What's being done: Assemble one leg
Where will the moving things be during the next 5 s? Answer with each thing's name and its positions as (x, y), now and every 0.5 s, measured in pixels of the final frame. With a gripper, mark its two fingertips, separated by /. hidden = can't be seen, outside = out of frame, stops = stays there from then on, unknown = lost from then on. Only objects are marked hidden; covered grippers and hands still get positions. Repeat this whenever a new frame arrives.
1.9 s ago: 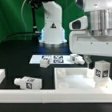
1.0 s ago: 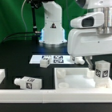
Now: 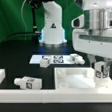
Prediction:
gripper: (96, 69)/(103, 72) (92, 69)/(108, 73) (90, 71)/outside (94, 67)/outside (98, 67)/(108, 67) (98, 66)/(106, 69) (96, 66)/(105, 70) (91, 67)/outside (90, 69)/outside (96, 69)/(107, 69) (100, 67)/(107, 70)

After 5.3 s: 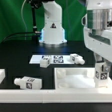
gripper: (101, 68)/(105, 71) (95, 67)/outside (92, 68)/outside (96, 71)/(111, 72) (97, 70)/(105, 73) (98, 70)/(102, 74) (95, 70)/outside (93, 71)/outside (97, 72)/(111, 73) (99, 71)/(107, 74) (101, 71)/(104, 75)

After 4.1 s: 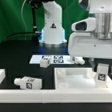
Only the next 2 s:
gripper: (98, 72)/(108, 73) (99, 71)/(106, 74) (102, 71)/(104, 75) (103, 71)/(103, 75) (102, 57)/(105, 63)

